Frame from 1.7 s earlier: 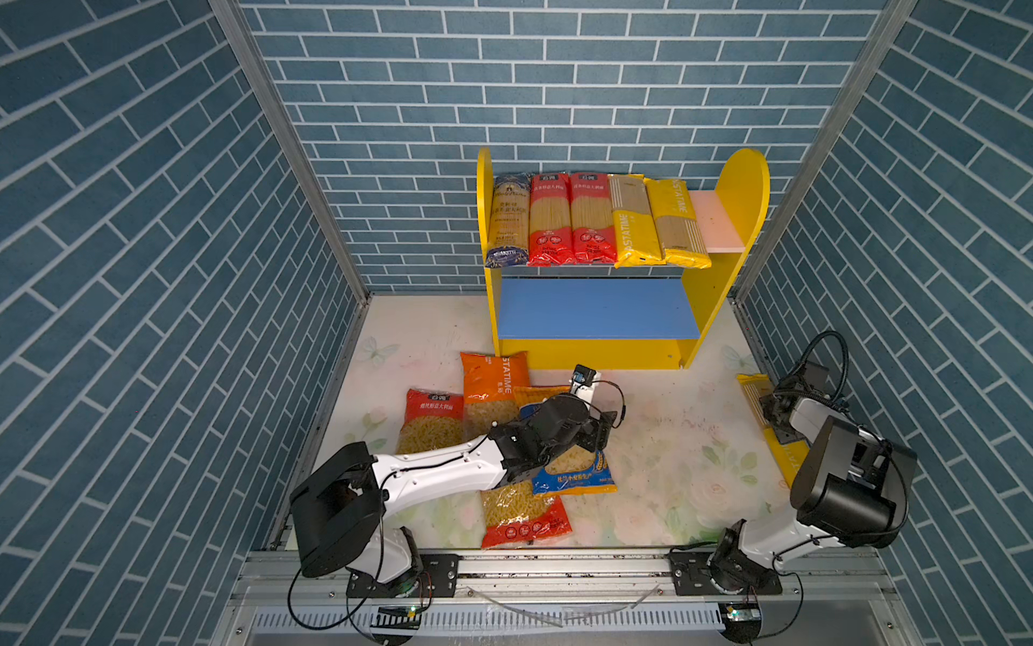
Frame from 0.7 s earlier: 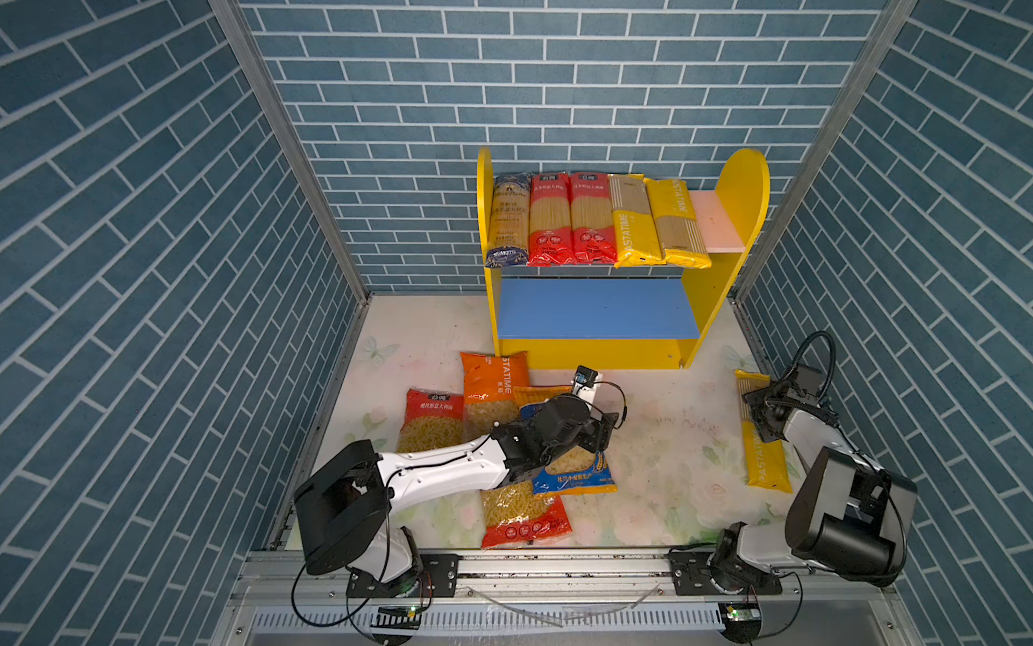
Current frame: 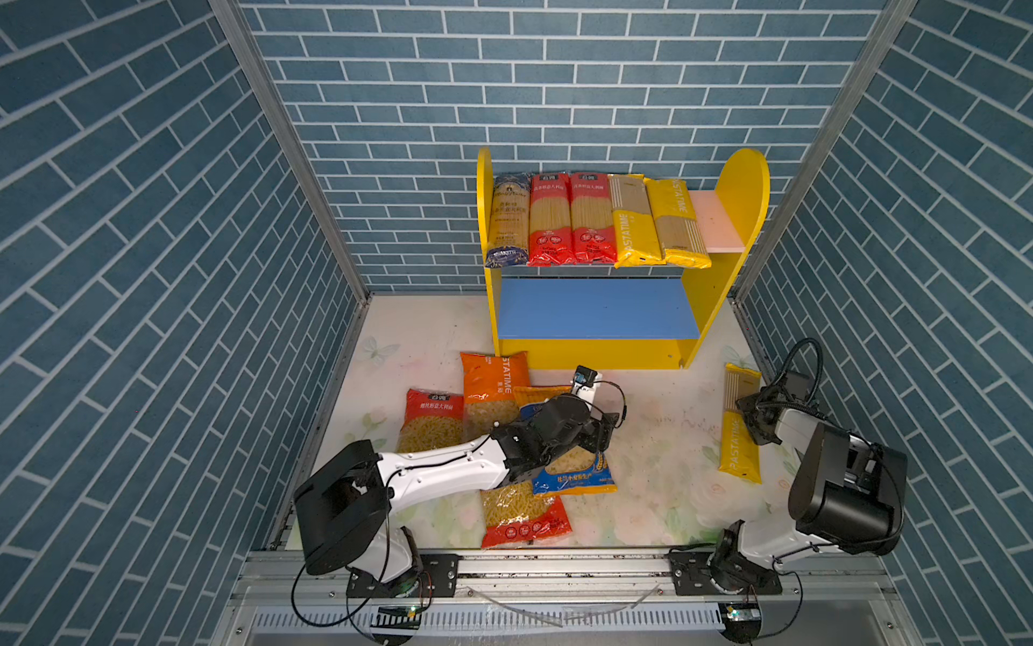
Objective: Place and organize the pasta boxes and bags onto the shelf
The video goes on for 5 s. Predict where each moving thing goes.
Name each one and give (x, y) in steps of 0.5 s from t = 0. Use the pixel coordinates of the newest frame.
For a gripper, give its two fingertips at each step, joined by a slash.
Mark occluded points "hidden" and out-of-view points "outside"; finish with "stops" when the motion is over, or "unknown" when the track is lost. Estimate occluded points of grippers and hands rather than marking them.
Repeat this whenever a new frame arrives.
yellow spaghetti bag: (741, 423) (725, 421) (711, 420) (708, 418) (705, 417) (701, 410) (697, 411) (689, 423) (668, 423) (632, 414) (595, 390)
robot's left gripper: (590, 404)/(618, 417) (592, 409)/(620, 422) (592, 409)/(620, 421) (594, 408)/(622, 420) (595, 411)/(623, 422) (594, 411)/(622, 422) (594, 411)/(622, 423) (600, 405)/(628, 418) (586, 392)/(612, 396) (561, 378)/(587, 379) (549, 369)/(572, 366)
robot's right gripper: (743, 407)/(754, 429) (707, 415)/(720, 434) (703, 421)/(718, 440) (668, 429)/(684, 446) (692, 425)/(708, 451) (691, 415)/(701, 431) (694, 419)/(696, 422) (693, 431)/(694, 432) (671, 424)/(672, 425) (634, 420)/(635, 420) (597, 402)/(598, 402)

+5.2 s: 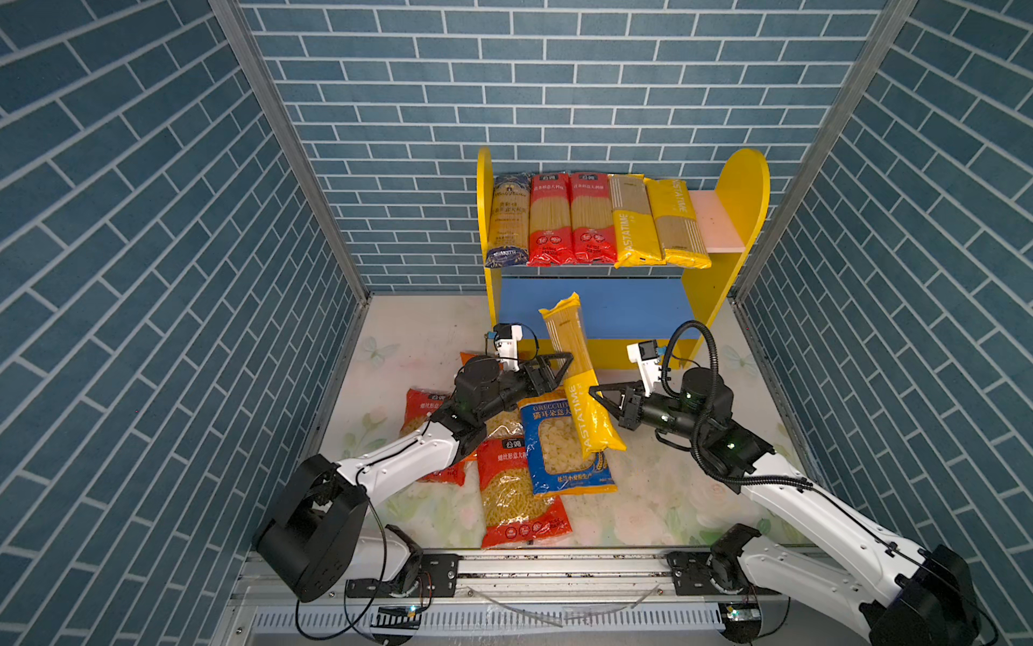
yellow spaghetti bag: (581, 375) (571, 365) (564, 384) (557, 393) (552, 357) (550, 312) (550, 302) (559, 295) (568, 287) stops
robot's left gripper: (551, 362)/(572, 357) (561, 345)/(572, 343) (559, 350)/(562, 349) (552, 375)/(556, 374) (550, 329)/(555, 331) (547, 287)/(554, 288) (544, 277)/(551, 277) (554, 265)/(561, 264) stops
robot's right gripper: (590, 390)/(591, 390) (582, 383)/(582, 382) (578, 388)/(579, 388) (575, 392)/(578, 389) (581, 392)/(585, 386) (590, 378)/(593, 374) (607, 367)/(610, 366) (582, 374)/(587, 374) (588, 344)/(591, 343) (594, 336)/(594, 336) (594, 334)/(593, 334)

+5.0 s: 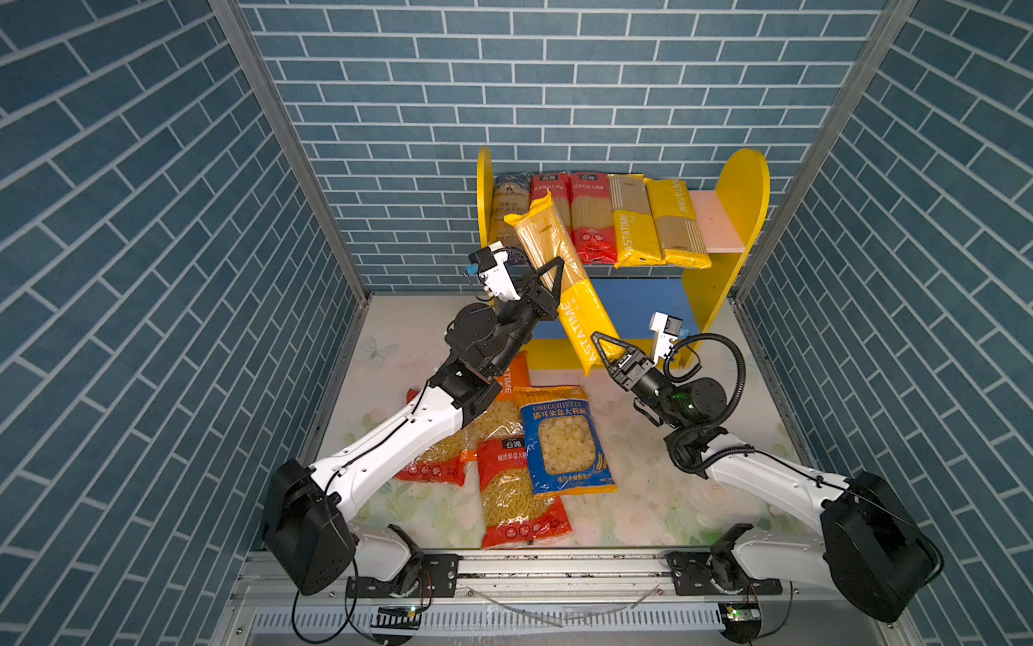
yellow spaghetti bag: (563, 284) (563, 284) (598, 261) (632, 238) (686, 216) (737, 208) (721, 214) stops
robot's left gripper: (556, 261)/(562, 260) (551, 262)/(568, 257) (552, 265)/(574, 262) (559, 272)/(581, 271) (550, 296)/(573, 295) (554, 311)/(575, 308) (561, 321)/(582, 318) (567, 324)/(588, 322) (567, 325)/(588, 323) (567, 332)/(588, 330) (573, 340)/(595, 340)
robot's right gripper: (594, 334)/(593, 334) (597, 333)/(596, 333) (600, 325)/(600, 325) (628, 296)/(628, 297) (711, 255)/(711, 259) (753, 233)/(752, 240) (737, 237)/(735, 244) (734, 240)/(731, 247) (765, 242)/(755, 268) (761, 256)/(755, 272) (742, 257)/(740, 262)

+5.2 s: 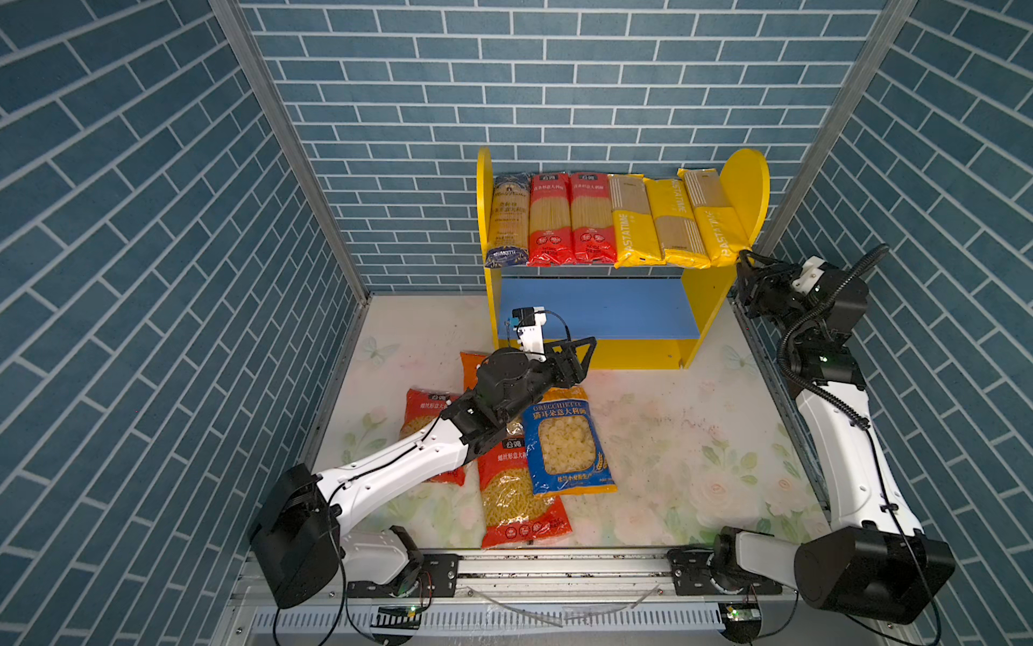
blue shell pasta bag: (566, 439) (566, 439) (566, 439) (566, 439) (566, 439) (566, 439) (567, 439) (568, 439) (567, 438) (580, 434) (601, 432)
robot's left gripper: (572, 342)/(595, 341) (574, 354)/(600, 357) (584, 367)/(610, 371) (583, 372)/(610, 377) (547, 392)/(577, 398) (508, 424)/(539, 427) (521, 451)/(547, 450) (527, 451)/(552, 449) (531, 450)/(553, 449) (539, 444)/(557, 444) (510, 424)/(535, 423)
robot's right gripper: (741, 252)/(738, 263) (732, 273)/(728, 293) (660, 351)/(663, 366) (611, 382)/(619, 396) (584, 400)/(593, 413) (581, 423)/(597, 431) (582, 445)/(597, 450) (602, 444)/(602, 444) (586, 444)/(602, 450) (589, 440)/(590, 440) (653, 438)/(653, 438)

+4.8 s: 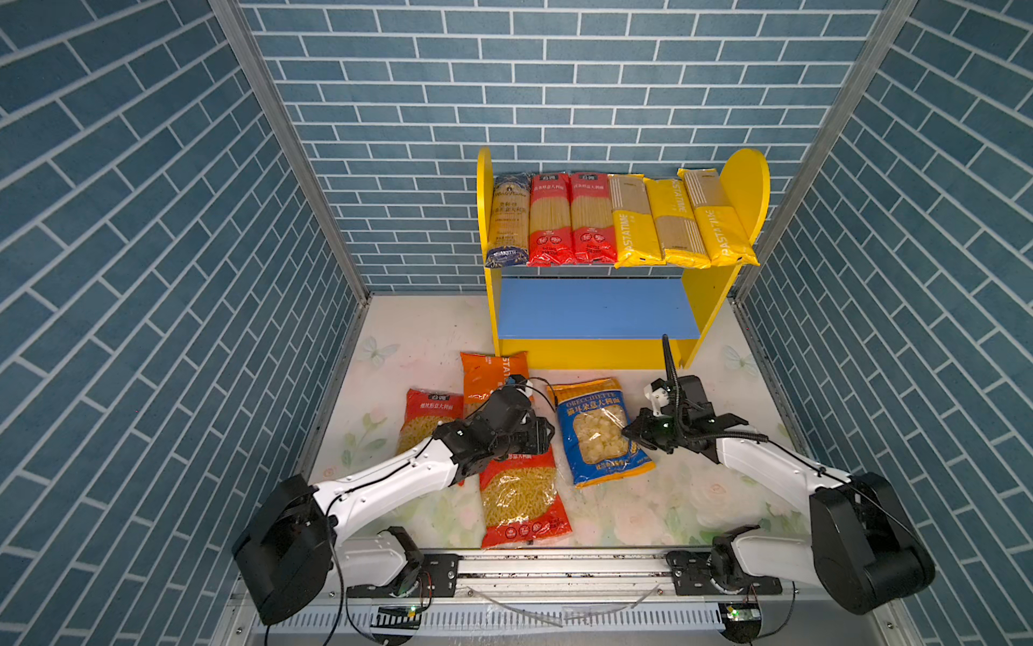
blue shell pasta bag: (600, 431) (601, 434) (602, 436) (600, 430) (605, 427) (623, 413) stops
red macaroni bag: (520, 491) (521, 490) (521, 489) (521, 489) (523, 489) (524, 489) (530, 488) (539, 482) (578, 440) (606, 425) (611, 429)
robot's left gripper: (531, 431)/(554, 431) (472, 446)/(502, 440) (461, 485)/(491, 477) (470, 485)/(497, 477) (478, 485)/(502, 476) (480, 491)/(504, 481) (497, 497)/(517, 489) (501, 489)/(520, 483) (504, 440)/(525, 433) (535, 429)/(558, 425) (574, 438)/(593, 435)
robot's right gripper: (623, 433)/(623, 433) (649, 436)/(664, 441) (593, 459)/(612, 457) (557, 482)/(575, 479) (565, 464)/(583, 466) (575, 468)/(595, 469) (545, 483)/(561, 485) (552, 472)/(554, 472) (582, 417)/(584, 417) (630, 416)/(632, 417) (618, 429)/(629, 436)

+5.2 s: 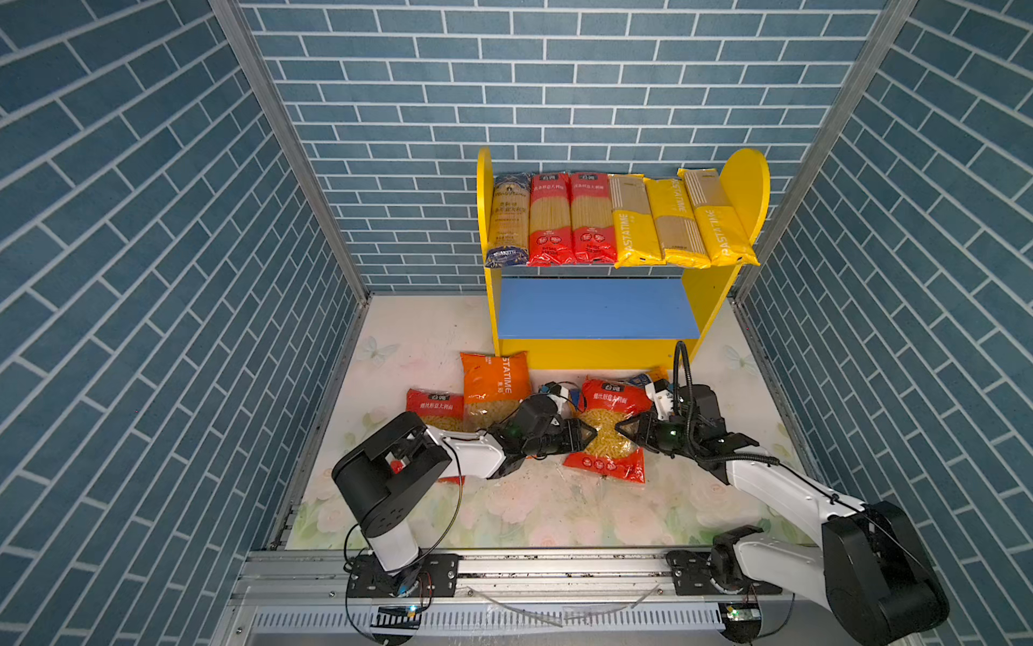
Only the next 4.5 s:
red macaroni bag: (610, 430) (607, 398) (600, 369) (585, 347) (581, 337) (578, 334) (558, 320) (544, 316) (549, 324) (550, 325)
robot's left gripper: (580, 437)/(597, 435) (574, 413)/(591, 411) (521, 383)/(543, 380) (505, 386)/(527, 380) (504, 391)/(527, 384) (501, 389)/(524, 381) (502, 390)/(524, 382) (502, 392)/(523, 384) (503, 396)/(525, 387) (517, 374)/(539, 366)
robot's right gripper: (615, 428)/(622, 432) (617, 414)/(618, 414) (606, 351)/(607, 351) (590, 335)/(591, 336) (592, 332)/(593, 333) (588, 325)/(589, 326) (569, 307)/(570, 308) (555, 307)/(558, 311) (576, 320)/(585, 330) (575, 337)/(586, 349)

